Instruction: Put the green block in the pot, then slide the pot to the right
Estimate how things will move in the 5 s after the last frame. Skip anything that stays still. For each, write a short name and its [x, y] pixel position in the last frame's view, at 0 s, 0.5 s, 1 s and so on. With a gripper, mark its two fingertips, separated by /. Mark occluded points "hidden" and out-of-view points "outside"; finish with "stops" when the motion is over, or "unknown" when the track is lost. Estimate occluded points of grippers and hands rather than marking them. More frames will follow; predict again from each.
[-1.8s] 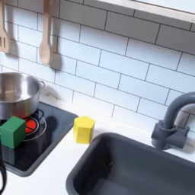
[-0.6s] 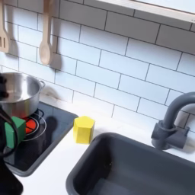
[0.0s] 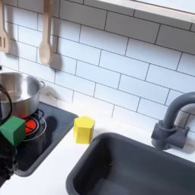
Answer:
black robot gripper: outside [0, 168]/[0, 155] [4, 158]/[0, 146] [7, 141]/[0, 129] [11, 129]/[0, 118] [15, 123]/[0, 113] [18, 124]/[0, 114] [21, 130]/[0, 120] [24, 137]/[0, 126] [24, 142]/[0, 132] [23, 145]/[0, 135]

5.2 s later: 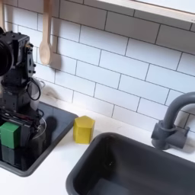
green block: [13, 132] [13, 132] [13, 133] [14, 132] [15, 122] [19, 96] [16, 76] [9, 73] [1, 73] [4, 76] [5, 93]
black robot gripper: [23, 147]/[0, 136] [24, 149]/[0, 139] [21, 149]/[1, 141] [20, 146]/[2, 140] [22, 137]/[4, 131] [27, 110]/[9, 104] [24, 90]/[6, 84] [16, 85]/[2, 80] [7, 84]/[0, 78] [12, 87]/[0, 81] [15, 90]/[0, 81]

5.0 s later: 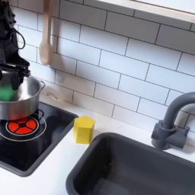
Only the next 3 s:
green block: [5, 93] [10, 94] [15, 94] [19, 99] [26, 105] [31, 112] [36, 120]
steel pot: [13, 96] [14, 96] [14, 97] [18, 101] [22, 106] [27, 113] [32, 119]
black robot gripper: [15, 90]/[0, 81] [19, 96]/[0, 88] [23, 103]/[0, 95] [25, 109]/[1, 103] [31, 116]/[6, 110] [41, 122]/[14, 115] [50, 128]/[23, 120]

